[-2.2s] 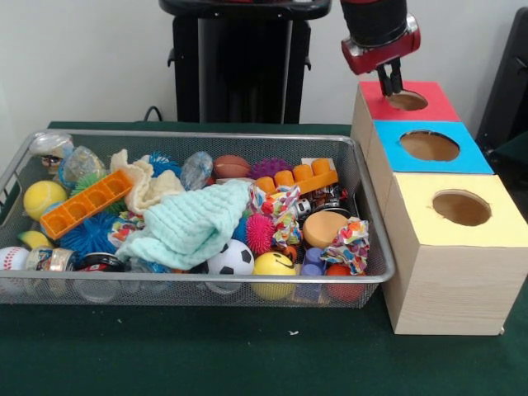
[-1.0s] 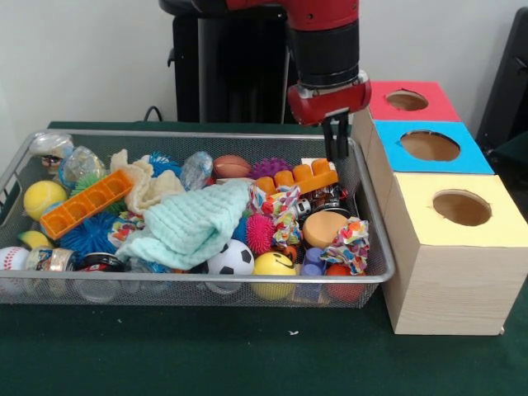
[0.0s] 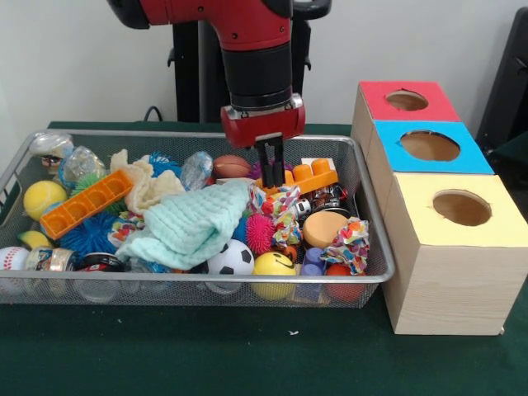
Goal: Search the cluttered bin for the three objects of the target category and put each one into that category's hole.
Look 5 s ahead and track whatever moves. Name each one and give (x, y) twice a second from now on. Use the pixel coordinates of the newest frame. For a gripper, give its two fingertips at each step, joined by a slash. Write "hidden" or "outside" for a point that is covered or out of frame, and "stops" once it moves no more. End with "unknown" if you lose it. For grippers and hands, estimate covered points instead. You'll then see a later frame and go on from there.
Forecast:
mint green cloth: (188, 224) (188, 225) (186, 225) (186, 225) (186, 224) (188, 226) (188, 226) (185, 229) (178, 219) (177, 218) (198, 205)
multicolored spiky caterpillar toy: (237, 229) (237, 229) (237, 229) (237, 229) (237, 229) (237, 229) (237, 229) (237, 229) (227, 229) (220, 227) (234, 226)
gripper: (272, 185)/(272, 185) (267, 191)/(243, 196) (259, 193)/(231, 199) (245, 187)/(219, 192) (219, 178)/(192, 181) (185, 181)/(156, 182) (191, 213)/(162, 214) (181, 227)/(150, 230) (179, 232)/(150, 235) (165, 234)/(164, 234) (191, 219)/(190, 219)

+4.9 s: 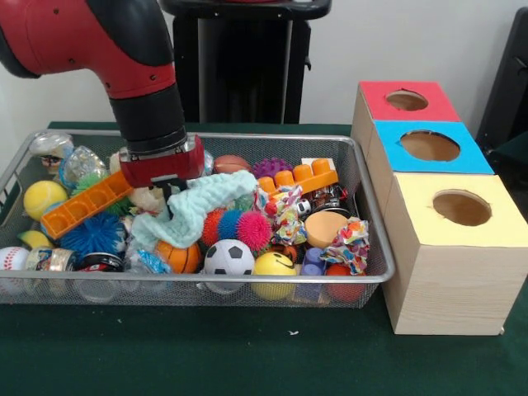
mint green cloth: (190, 209) (232, 188) (268, 173) (291, 168) (300, 162) (304, 163) (304, 168) stops
cream cloth: (145, 183) (157, 170) (168, 173) (172, 180) stops
multicolored spiky caterpillar toy: (231, 227) (248, 224) (253, 218) (246, 219) stops
gripper: (180, 226)/(179, 226) (221, 199)/(220, 199) (261, 178)/(260, 178) (288, 164)/(288, 164) (305, 152)/(302, 153) (321, 141)/(296, 153) (315, 136)/(289, 148) (293, 127)/(265, 137) (273, 111)/(242, 120) (236, 128)/(205, 134) (218, 150)/(188, 155)

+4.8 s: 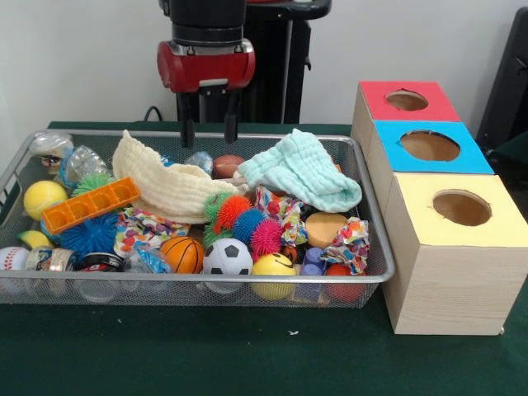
mint green cloth: (302, 170) (302, 170) (302, 170) (302, 170) (302, 170) (302, 170) (302, 170) (302, 170) (303, 170) (307, 173) (318, 174)
cream cloth: (172, 182) (172, 182) (172, 182) (172, 182) (172, 185) (170, 186) (168, 181) (171, 174) (187, 168) (211, 160) (250, 144)
crumpled polka-dot paper: (148, 230) (148, 230) (148, 230) (148, 230) (148, 231) (147, 230) (148, 229) (150, 224) (154, 212) (156, 201) (157, 201)
crushed clear plastic bottle: (198, 168) (198, 168) (198, 168) (198, 168) (198, 168) (198, 168) (198, 167) (201, 161) (213, 153) (234, 142) (254, 132)
gripper: (222, 142)/(192, 146) (213, 161)/(184, 166) (205, 169)/(177, 175) (181, 174)/(154, 179) (182, 184)/(156, 190) (195, 189)/(170, 196) (186, 192)/(181, 194) (188, 185)/(187, 186) (206, 176)/(205, 177) (237, 169)/(235, 170) (285, 147)/(283, 148)

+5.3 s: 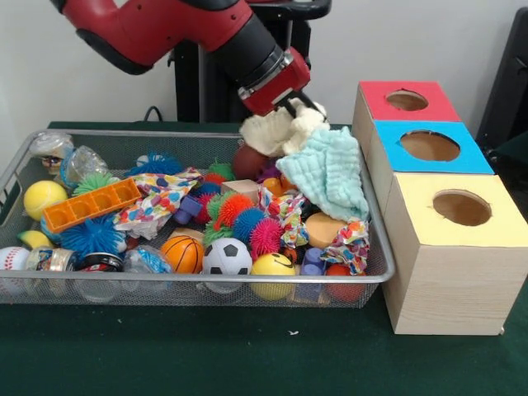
mint green cloth: (327, 172) (327, 172) (323, 177) stops
cream cloth: (285, 130) (316, 116) (325, 121) (323, 124) (318, 123) (307, 123) (295, 123) (286, 122) (288, 134) (290, 139) (286, 138)
gripper: (315, 128)/(314, 128) (340, 103)/(339, 104) (341, 119)/(340, 120) (334, 121)/(333, 122) (325, 122)/(323, 123) (311, 122)/(310, 122) (301, 119)/(300, 119) (294, 114)/(292, 115) (296, 109)/(270, 118) (296, 109)/(268, 118) (303, 110)/(278, 119)

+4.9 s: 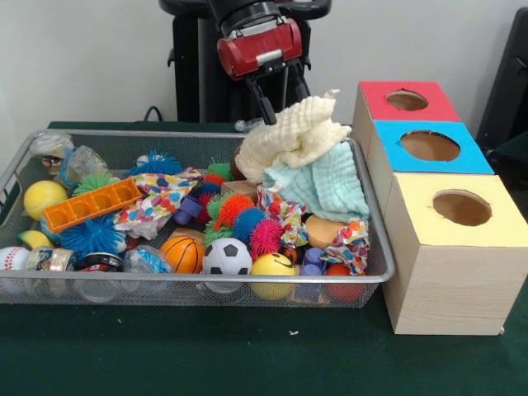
cream cloth: (290, 139) (274, 136) (270, 135) (269, 146) (268, 152) stops
gripper: (304, 109)/(277, 119) (286, 110)/(261, 119) (269, 106)/(244, 114) (264, 103)/(238, 110) (252, 99)/(225, 105) (224, 100)/(194, 104) (184, 111)/(149, 114) (155, 131)/(118, 135) (128, 148)/(91, 149) (117, 166)/(82, 166) (105, 180)/(74, 181)

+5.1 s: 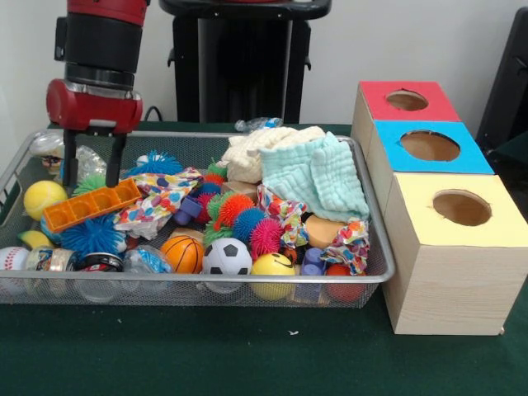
long orange building block: (92, 205) (92, 205) (94, 206) (97, 204) (103, 196) (120, 181) (133, 161) (137, 160) (148, 178) (148, 182) (148, 183)
crumpled polka-dot paper: (158, 201) (158, 201) (159, 201) (160, 200) (164, 198) (179, 191) (193, 176) (212, 160) (212, 153) (209, 167) (201, 172)
blue spiky ball: (93, 236) (93, 236) (93, 238) (95, 237) (98, 235) (114, 222) (119, 219) (117, 219) stops
gripper: (103, 186)/(73, 186) (101, 201)/(72, 204) (106, 204)/(76, 207) (110, 207)/(80, 210) (122, 210)/(92, 215) (147, 204)/(122, 211) (173, 186)/(150, 194) (214, 155)/(193, 165) (234, 138)/(213, 149) (221, 155)/(198, 166) (206, 161)/(179, 172)

